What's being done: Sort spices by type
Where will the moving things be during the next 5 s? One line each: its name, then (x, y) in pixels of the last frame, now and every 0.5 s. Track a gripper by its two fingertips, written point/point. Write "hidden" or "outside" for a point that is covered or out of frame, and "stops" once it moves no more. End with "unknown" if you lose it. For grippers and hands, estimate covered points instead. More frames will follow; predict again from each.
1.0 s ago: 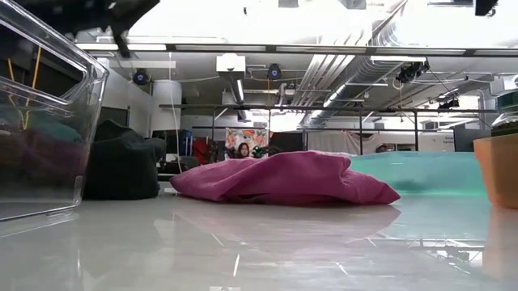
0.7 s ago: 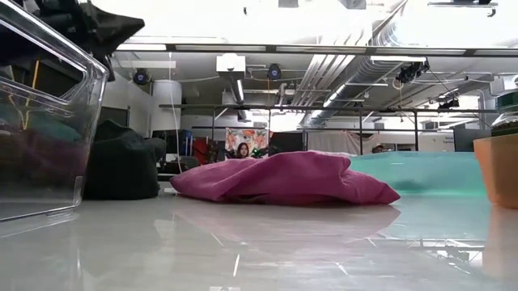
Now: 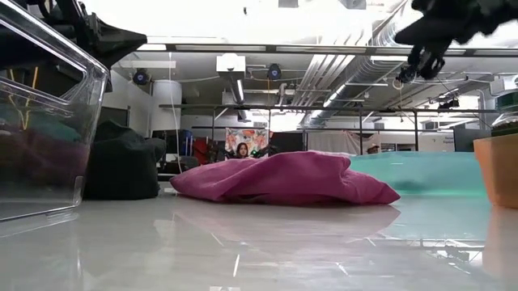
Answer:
robot's left gripper: (149, 41)/(149, 41) (149, 42)/(149, 42) (149, 42)/(149, 42) (149, 42)/(149, 42) (150, 45)/(150, 45) (143, 52)/(143, 52) (126, 67)/(126, 67) (109, 55)/(109, 55) stops
robot's right gripper: (393, 35)/(393, 35) (399, 60)/(399, 60) (410, 124)/(410, 124) (414, 77)/(414, 77) (416, 66)/(416, 66) stops

